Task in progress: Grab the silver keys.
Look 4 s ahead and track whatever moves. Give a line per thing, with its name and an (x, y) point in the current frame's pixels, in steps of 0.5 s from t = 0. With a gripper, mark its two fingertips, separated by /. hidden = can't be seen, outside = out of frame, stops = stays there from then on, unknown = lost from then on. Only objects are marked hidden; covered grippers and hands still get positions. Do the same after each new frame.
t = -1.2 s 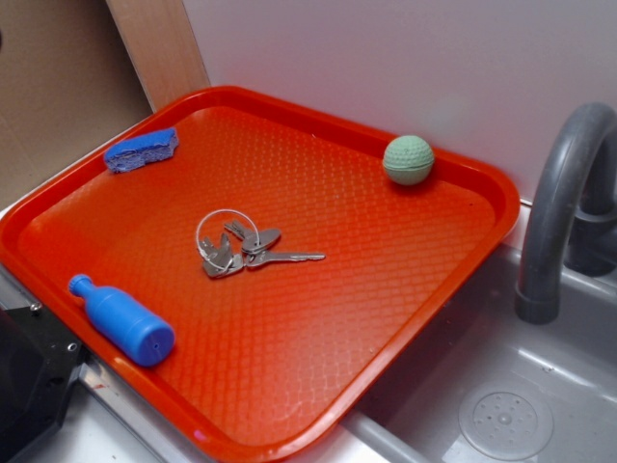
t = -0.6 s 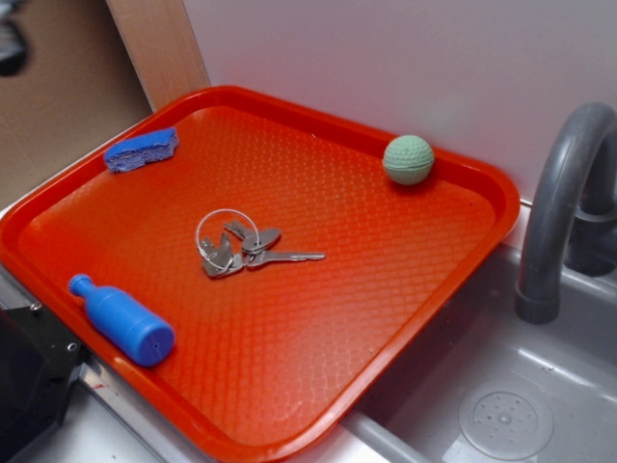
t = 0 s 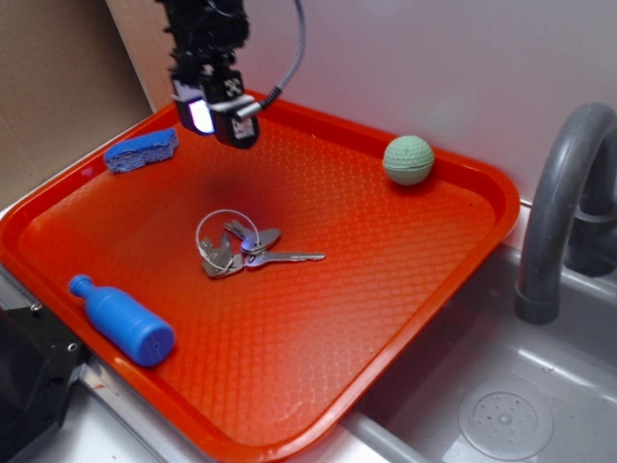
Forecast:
silver keys on a ring: (245, 250) (245, 250) (245, 250) (245, 250) (245, 250) (245, 251) (246, 253) (236, 229) (198, 89)
robot's right gripper: (209, 133)/(240, 143) (228, 191)/(245, 205) (192, 236)/(203, 258) (194, 259)/(207, 286) (190, 222)/(213, 247) (213, 225)/(236, 248) (235, 236)/(248, 248) (230, 219)/(237, 226) (170, 32)/(182, 34)

